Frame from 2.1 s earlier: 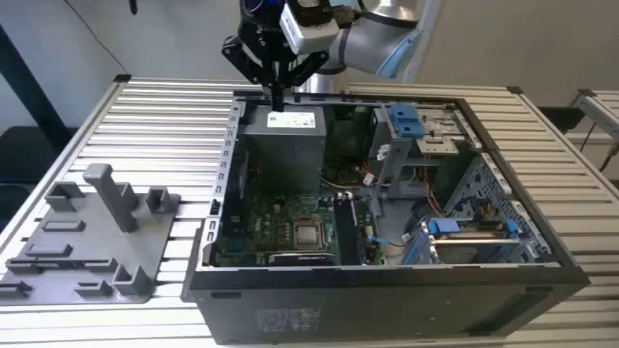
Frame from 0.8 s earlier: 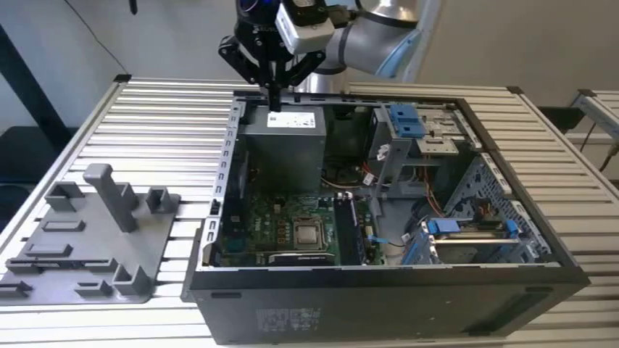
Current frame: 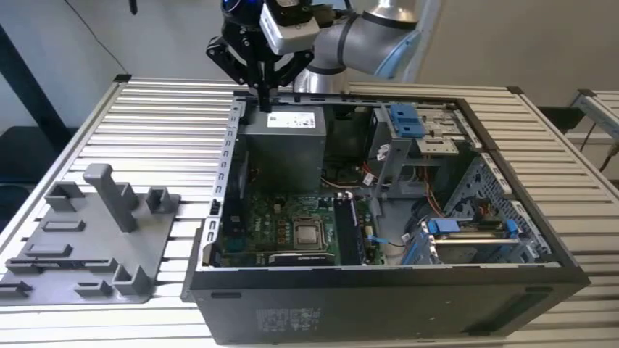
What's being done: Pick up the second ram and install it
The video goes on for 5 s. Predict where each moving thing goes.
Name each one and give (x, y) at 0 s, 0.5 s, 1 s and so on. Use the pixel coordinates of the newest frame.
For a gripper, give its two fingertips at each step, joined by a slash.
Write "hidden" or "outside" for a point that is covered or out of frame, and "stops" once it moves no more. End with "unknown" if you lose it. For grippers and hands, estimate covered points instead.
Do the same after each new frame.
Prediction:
gripper: (266, 108)/(265, 108) (260, 108)/(259, 108) (254, 109)/(253, 109) (248, 109)/(248, 109) (243, 109)/(242, 109) (237, 109)/(236, 109) (231, 109)/(231, 109) (225, 109)/(225, 109) (219, 110)/(218, 110) (212, 110)/(212, 110) (206, 110)/(205, 110)

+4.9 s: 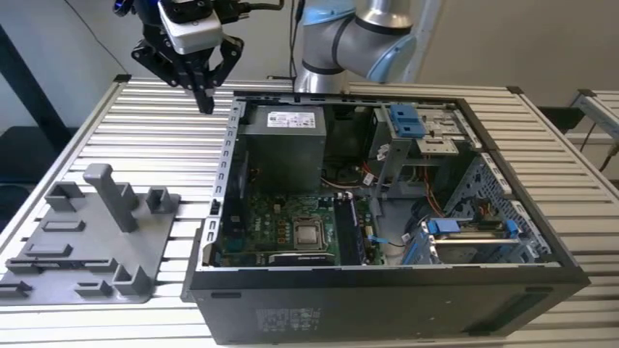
gripper: (207, 110)/(207, 110) (200, 111)/(200, 111) (193, 111)/(192, 111) (186, 112)/(185, 112) (179, 113)/(179, 113) (173, 113)/(173, 113) (167, 114)/(166, 114) (160, 114)/(160, 114) (154, 115)/(154, 115) (148, 115)/(148, 115) (144, 116)/(144, 116)

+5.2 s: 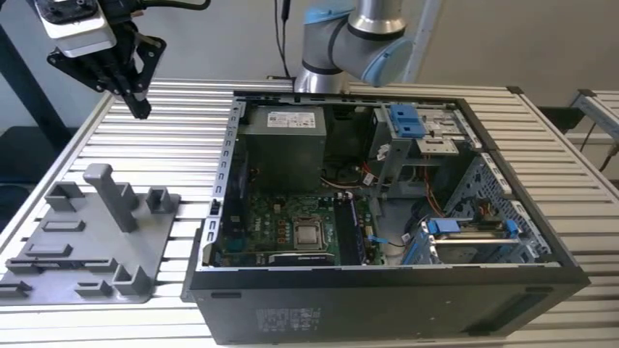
gripper: (142, 116)/(142, 116) (139, 116)/(138, 116) (138, 116)/(137, 116) (129, 118)/(129, 118) (116, 121)/(115, 121) (102, 123)/(102, 123) (90, 125)/(90, 125) (81, 126)/(81, 126) (71, 127)/(70, 127) (60, 128)/(59, 128) (48, 130)/(47, 130)

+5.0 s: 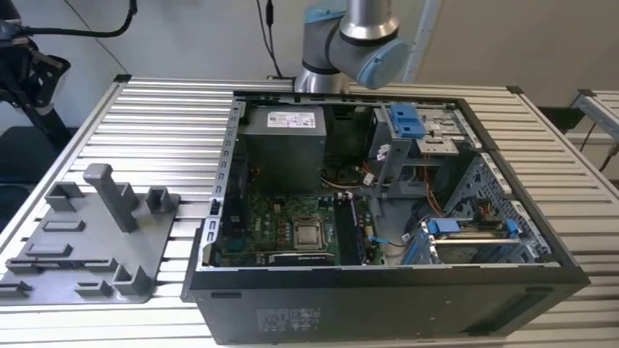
gripper: (48, 130)/(47, 130) (41, 132)/(41, 132) (36, 133)/(36, 133) (36, 134)/(35, 134) (35, 138)/(35, 138) (33, 145)/(33, 145) (30, 155)/(29, 155) (24, 168)/(23, 168) (17, 180)/(17, 180) (9, 196)/(9, 196) (6, 203)/(5, 203)

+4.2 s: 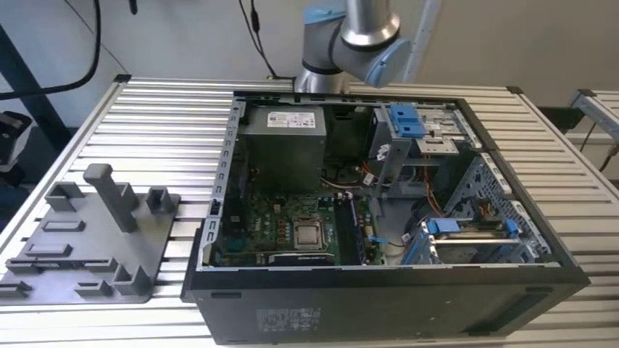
gripper: (14, 187)/(13, 187) (7, 201)/(7, 201) (5, 204)/(4, 204) stops

